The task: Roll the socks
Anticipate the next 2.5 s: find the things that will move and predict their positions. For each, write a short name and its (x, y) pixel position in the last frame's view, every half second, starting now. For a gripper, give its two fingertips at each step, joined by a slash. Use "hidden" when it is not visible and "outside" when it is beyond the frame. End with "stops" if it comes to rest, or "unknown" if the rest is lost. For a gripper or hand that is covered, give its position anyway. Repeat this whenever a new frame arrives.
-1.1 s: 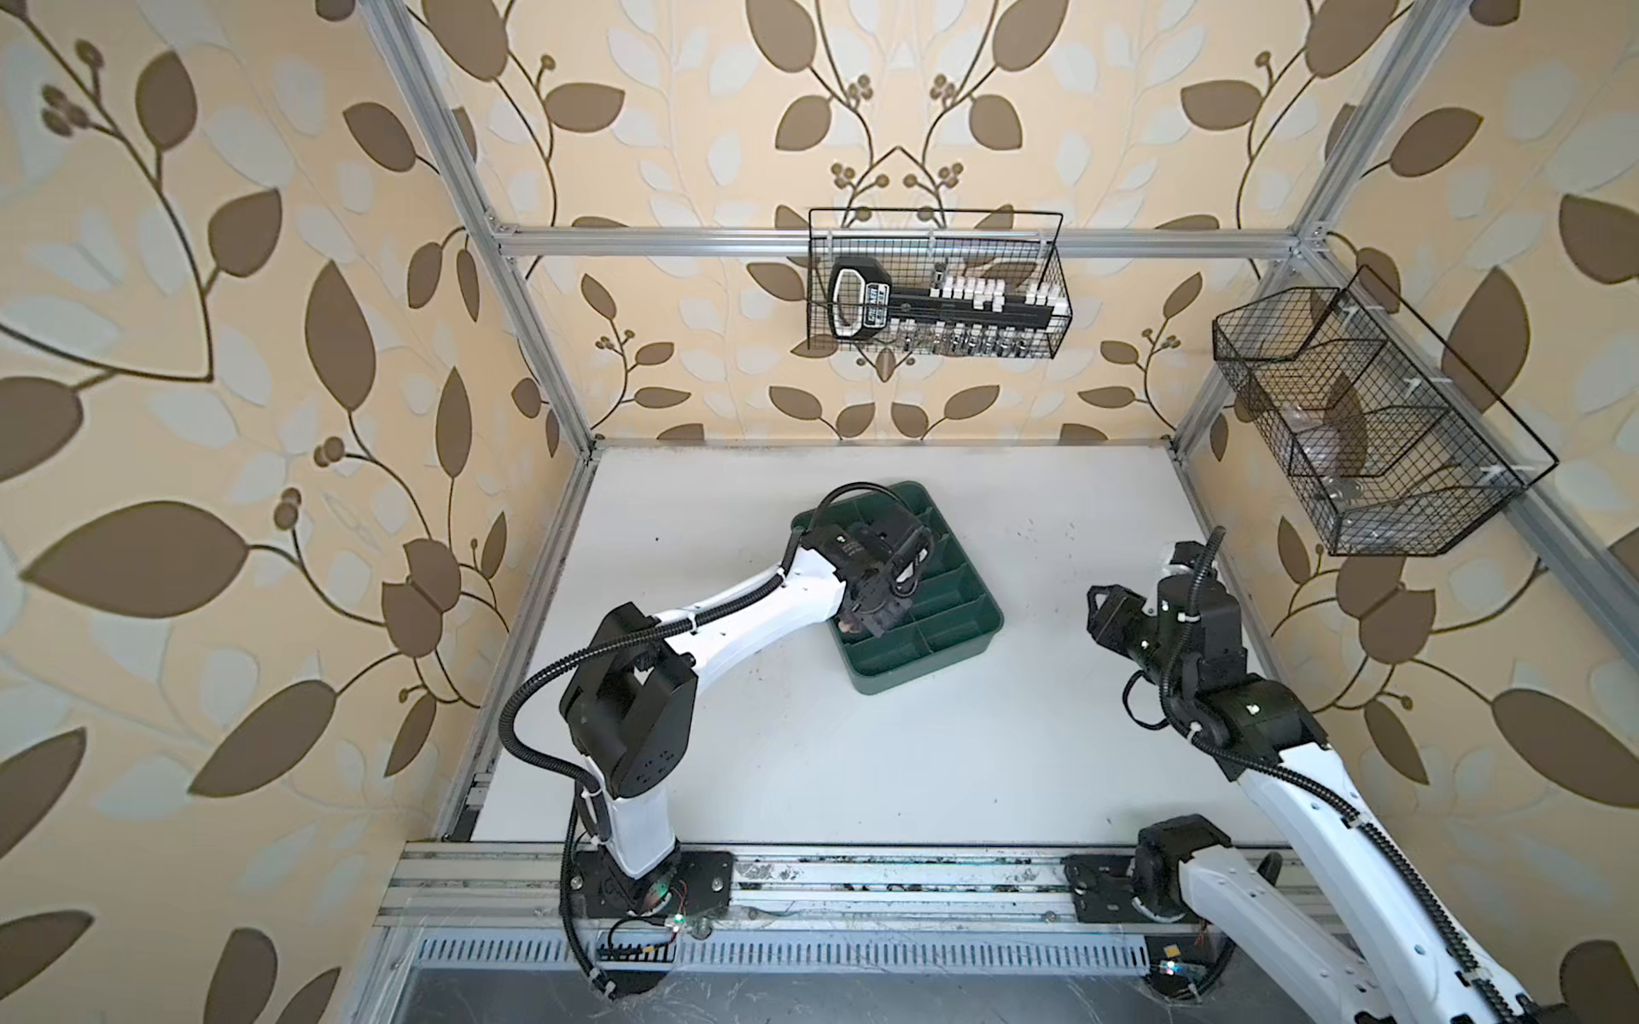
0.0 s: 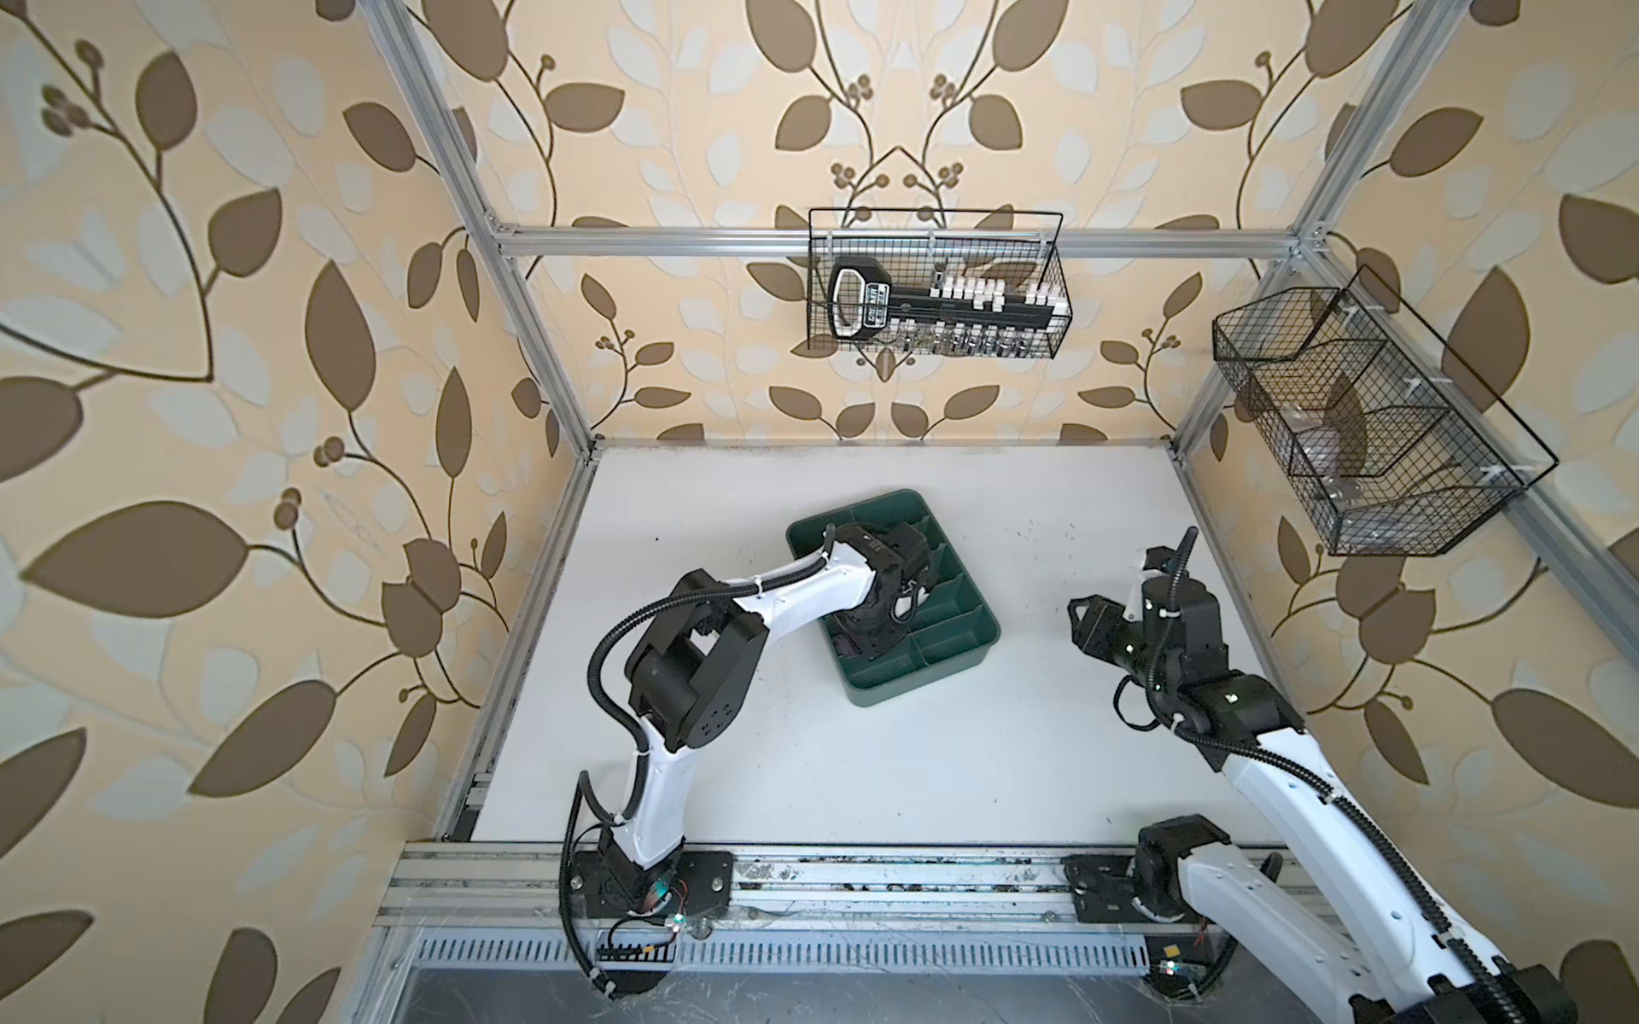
robot's left gripper: (865, 642)/(870, 649) (858, 629)/(875, 652) (837, 571)/(867, 608) (635, 585)/(706, 584) (638, 611)/(699, 602) (639, 603)/(699, 592)
robot's right gripper: (1072, 604)/(1104, 617) (1075, 604)/(1111, 617) (1074, 582)/(1132, 591) (1093, 590)/(1158, 596) (1067, 602)/(1135, 604) (1065, 598)/(1130, 598)

